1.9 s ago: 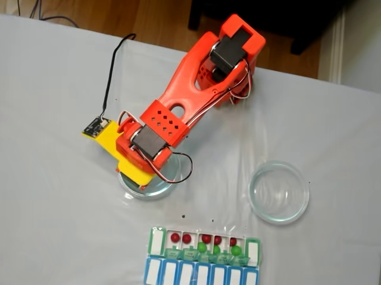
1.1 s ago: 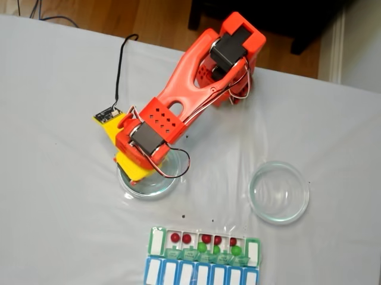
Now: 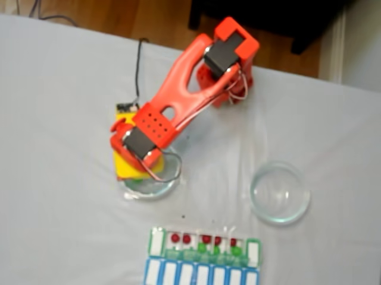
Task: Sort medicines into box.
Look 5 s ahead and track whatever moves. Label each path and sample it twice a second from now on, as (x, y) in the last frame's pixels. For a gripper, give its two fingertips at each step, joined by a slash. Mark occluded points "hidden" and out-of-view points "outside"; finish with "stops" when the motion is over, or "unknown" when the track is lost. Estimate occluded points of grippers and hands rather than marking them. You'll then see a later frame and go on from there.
green round pill: (137, 178) (137, 178) (137, 178) (143, 182) (147, 183) hidden hidden hidden hidden hidden hidden
red robot gripper: (130, 166)/(146, 164) (130, 168)/(146, 166) (133, 170)/(148, 167) (134, 169)/(149, 166) (133, 175)/(148, 169) (135, 180)/(149, 172) (138, 185)/(151, 175) (141, 184)/(153, 174) (145, 184)/(155, 174) (149, 183)/(158, 174) (149, 183)/(157, 175)

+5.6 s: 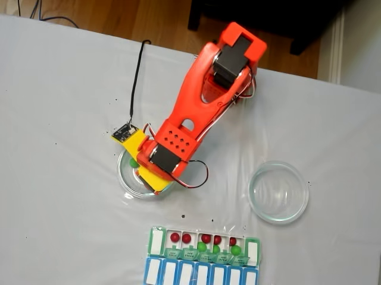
red robot gripper: (149, 182)/(157, 175) (147, 170)/(154, 163) (136, 166)/(142, 157) (179, 199)/(182, 189) (204, 215)/(204, 206) (192, 227)/(194, 217) (186, 237)/(187, 228) (188, 235)/(189, 225) (193, 237)/(192, 228) (193, 246)/(193, 236) (192, 249)/(192, 240)

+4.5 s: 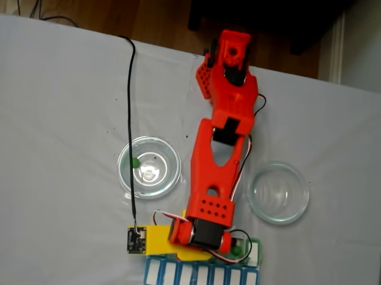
red robot gripper: (193, 246)/(193, 236) (192, 249)/(192, 240) (192, 249)/(192, 240) (190, 249)/(191, 239) (189, 248)/(190, 239) (193, 248)/(194, 238) (193, 248)/(193, 239) (192, 250)/(193, 240) (191, 255)/(192, 245) (191, 260)/(192, 248) (192, 265)/(193, 251)

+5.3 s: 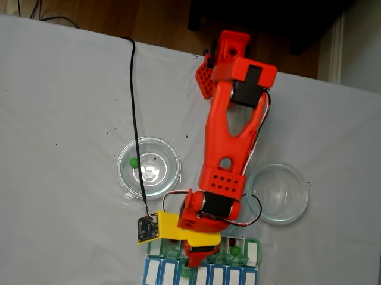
red robot gripper: (193, 267)/(193, 253) (190, 232)/(189, 219) (186, 197)/(186, 185) (158, 168)/(161, 156) (147, 163)/(151, 151) (144, 162)/(148, 150) (142, 162)/(147, 150) (137, 167)/(142, 154) (131, 172)/(137, 159) stops

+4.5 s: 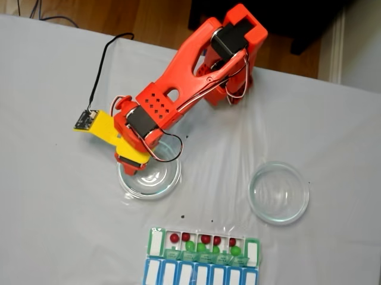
red robot gripper: (129, 174)/(136, 160) (129, 173)/(136, 160) (128, 172)/(136, 159) (132, 173)/(139, 160) (136, 173)/(141, 160) (137, 177)/(141, 163) (129, 176)/(136, 162) (129, 176)/(135, 163) (128, 174)/(134, 162) (127, 170)/(133, 160) (127, 170)/(133, 161)

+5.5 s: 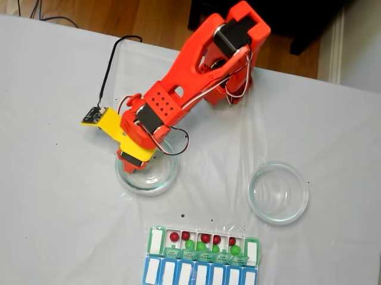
red robot gripper: (129, 172)/(134, 163) (138, 173)/(142, 163) (147, 174)/(150, 164) (163, 200)/(165, 191) (176, 228)/(178, 219) (179, 241)/(181, 231) (174, 238)/(175, 229) (169, 236)/(170, 226) (170, 238)/(171, 229) (172, 242)/(172, 233) (173, 245)/(174, 236)

